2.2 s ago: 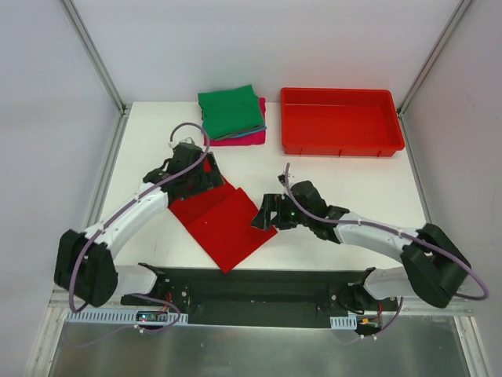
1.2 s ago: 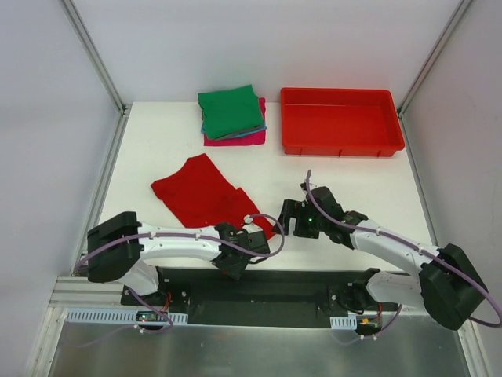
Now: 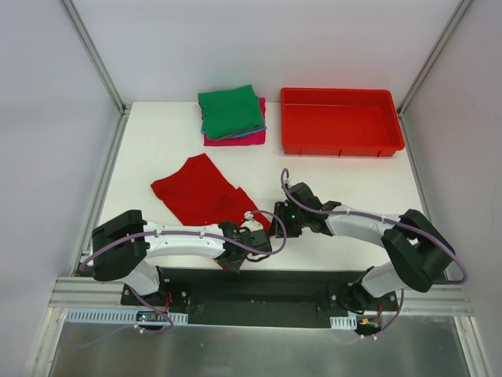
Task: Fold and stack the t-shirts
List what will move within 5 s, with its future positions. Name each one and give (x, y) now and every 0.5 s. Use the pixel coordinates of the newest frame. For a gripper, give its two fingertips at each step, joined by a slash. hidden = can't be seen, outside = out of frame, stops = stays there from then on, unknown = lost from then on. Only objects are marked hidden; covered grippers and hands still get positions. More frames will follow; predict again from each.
red t-shirt: (214, 210) (214, 210) (229, 214) (253, 221) (268, 225) (259, 222) (253, 218) (250, 218) stops
robot's left gripper: (228, 263)/(228, 263) (228, 263)/(228, 263) (252, 269)/(252, 269) (292, 262)/(292, 262) (277, 246)/(277, 246) (254, 236)/(254, 236) (233, 228)/(233, 228) (223, 229)/(223, 229) (201, 233)/(228, 233) (221, 219)/(247, 217) (227, 215)/(252, 212)
robot's right gripper: (268, 235)/(275, 236) (268, 230)/(272, 231) (290, 228)/(290, 228) (329, 215)/(329, 215) (321, 199)/(321, 199) (290, 181)/(290, 181) (264, 172)/(264, 172) (252, 176)/(252, 176) (233, 173)/(250, 171) (247, 187)/(267, 187) (240, 195)/(258, 197)

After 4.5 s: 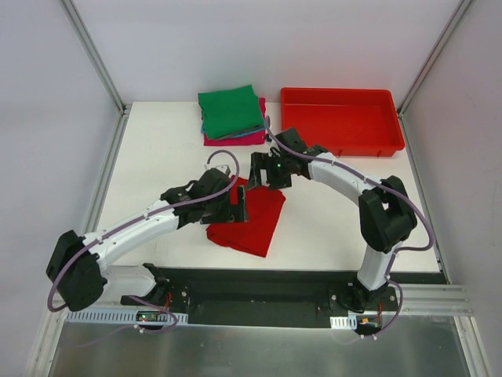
red t-shirt: (248, 217) (247, 220) (247, 223) (247, 226) (250, 225) (252, 225) (257, 222) (255, 212) (248, 205) (245, 206) (243, 203)
robot's left gripper: (222, 219)/(248, 217) (227, 215)/(252, 212) (221, 214)/(245, 208) (234, 209)/(256, 203) (220, 204)/(243, 197) (209, 231)/(226, 224) (228, 223)/(231, 221) (230, 195)/(230, 195) (225, 192)/(225, 192) stops
robot's right gripper: (247, 189)/(268, 189) (240, 195)/(258, 197) (248, 207)/(265, 214) (251, 213)/(267, 223) (270, 200)/(290, 205) (306, 207)/(328, 214) (310, 209)/(332, 216) (307, 209)/(332, 211) (271, 196)/(295, 197) (266, 204)/(280, 205) (263, 203)/(265, 203)

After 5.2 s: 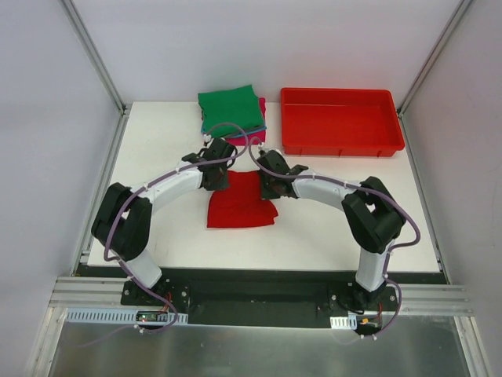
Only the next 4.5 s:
red t-shirt: (241, 200) (236, 147) (232, 101) (230, 98) (230, 104) stops
robot's left gripper: (221, 187)/(221, 187) (214, 136)/(214, 136) (203, 94)/(203, 94) (204, 93)/(204, 93) (197, 98)/(211, 95) (194, 99)/(217, 95) (183, 112)/(207, 104) (189, 138)/(212, 130) (185, 146)/(208, 137) (189, 207)/(213, 200)
robot's right gripper: (264, 195)/(264, 195) (260, 138)/(260, 138) (254, 94)/(254, 94) (252, 88)/(252, 88) (252, 87)/(264, 85) (253, 97)/(274, 94) (234, 80)/(253, 77) (235, 110)/(252, 112) (251, 111)/(271, 113) (314, 195)/(337, 198)

